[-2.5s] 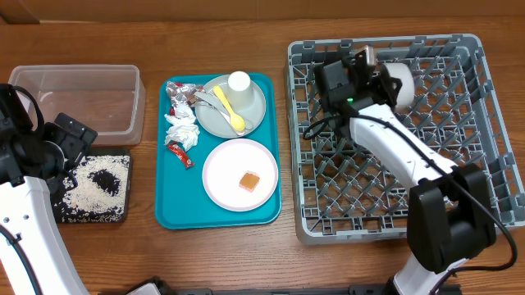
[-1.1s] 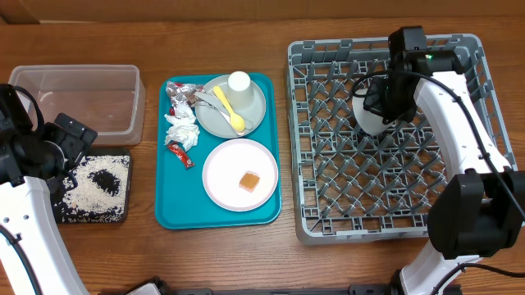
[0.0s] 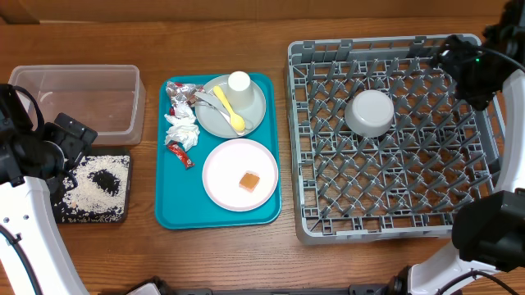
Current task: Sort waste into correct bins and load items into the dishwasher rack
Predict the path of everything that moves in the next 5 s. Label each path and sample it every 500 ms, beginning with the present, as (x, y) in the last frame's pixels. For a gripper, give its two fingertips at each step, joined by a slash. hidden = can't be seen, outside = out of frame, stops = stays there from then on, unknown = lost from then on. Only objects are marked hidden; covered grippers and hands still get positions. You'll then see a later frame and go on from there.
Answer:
robot's left gripper: (60, 181)/(86, 137) (60, 181)/(86, 137) (64, 179)/(89, 135) (122, 168)/(150, 132) (189, 172)/(234, 169) (224, 192)/(259, 198) (253, 195)/(283, 211) (254, 199)/(276, 212) (252, 201)/(272, 214) (254, 199)/(263, 206) (256, 201)/(261, 205)

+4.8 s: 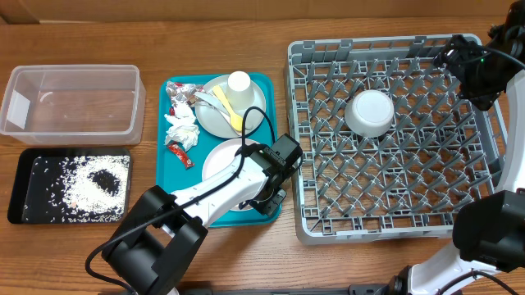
pink plate: (240, 175) (233, 179) (232, 173) (208, 159) (161, 147) (112, 157) (75, 166) (75, 152) (77, 156) (73, 156) (88, 148)
orange food cube: hidden hidden hidden hidden hidden hidden (80, 188) (76, 171) (78, 178) (72, 177) (91, 170)
robot's left gripper: (256, 198)/(263, 204) (258, 202)/(258, 202) (259, 195)/(259, 195) (239, 180)/(240, 180) (208, 153)/(208, 153) (148, 143)/(148, 143) (104, 135)/(104, 135) (98, 124)/(98, 123) (98, 134)/(98, 134) (90, 124)/(90, 124) (90, 127)/(90, 127)

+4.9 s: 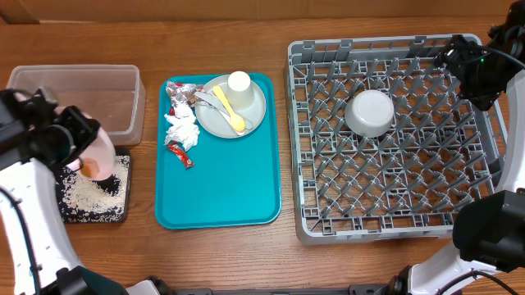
pink plate: (87, 148) (94, 148) (108, 150) (131, 157) (154, 164) (176, 169) (198, 172) (207, 173) stops
orange food cube: (89, 168) (100, 180) (108, 186) stops
robot's left gripper: (97, 124)/(97, 124) (88, 129)/(88, 129) (103, 134)/(103, 134) (82, 127)/(82, 127) (173, 148)/(173, 148) (236, 166)/(236, 166) (243, 178)/(247, 179) (245, 164)/(252, 165) (130, 153)/(179, 133) (62, 173)/(104, 135) (34, 172)/(77, 132)

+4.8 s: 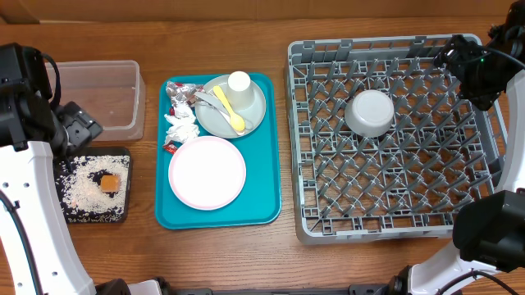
pink plate: (207, 173) (207, 173) (207, 173) (207, 173) (206, 173) (205, 173) (204, 173) (238, 139) (280, 97) (336, 54) (359, 46)
robot's left gripper: (42, 174)/(85, 135) (32, 172)/(76, 133) stops
robot's right gripper: (432, 61)/(464, 90) (432, 61)/(464, 90) (414, 49)/(438, 82) (272, 94)/(313, 97) (212, 152)/(248, 143) (224, 169)/(251, 162) (238, 169)/(244, 167) (249, 158)/(249, 158) (291, 114)/(291, 114) (405, 62)/(405, 62) (399, 58)/(399, 58)

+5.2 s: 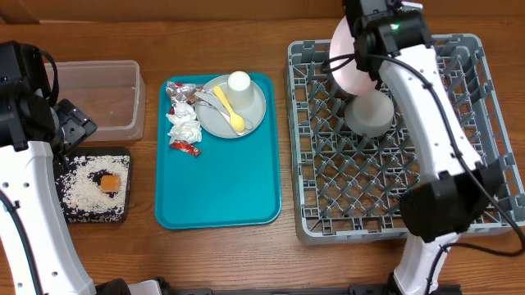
pink plate: (357, 52) (352, 65) (341, 73) (341, 76) (340, 82) (338, 86) stops
robot's right gripper: (398, 63)/(398, 63) (390, 72)/(390, 72) (377, 78)/(377, 78) (383, 78)/(383, 78) (341, 81)/(374, 82) (341, 58)/(386, 72) (429, 28)/(466, 59) (443, 44)/(485, 74) (461, 69)/(507, 98) stops

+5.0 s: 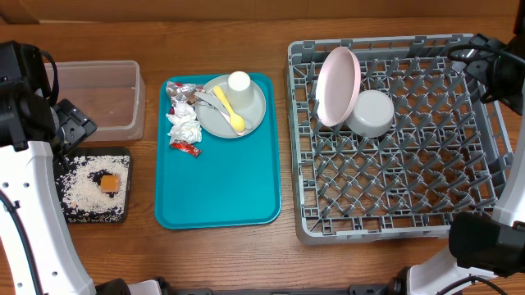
crumpled white napkin: (185, 126) (185, 126) (185, 126) (185, 126) (185, 126) (185, 126) (184, 126) (184, 127) (185, 124) (183, 101) (120, 81)
robot's left gripper: (32, 172)/(75, 133) (39, 141)/(73, 97) (144, 123)/(187, 102) (174, 125)/(210, 118) (165, 124)/(199, 124) (170, 127)/(197, 128) (167, 125)/(196, 126) (175, 128)/(192, 128) (184, 134)/(184, 134) (189, 94)/(190, 94) (118, 67)/(118, 66)

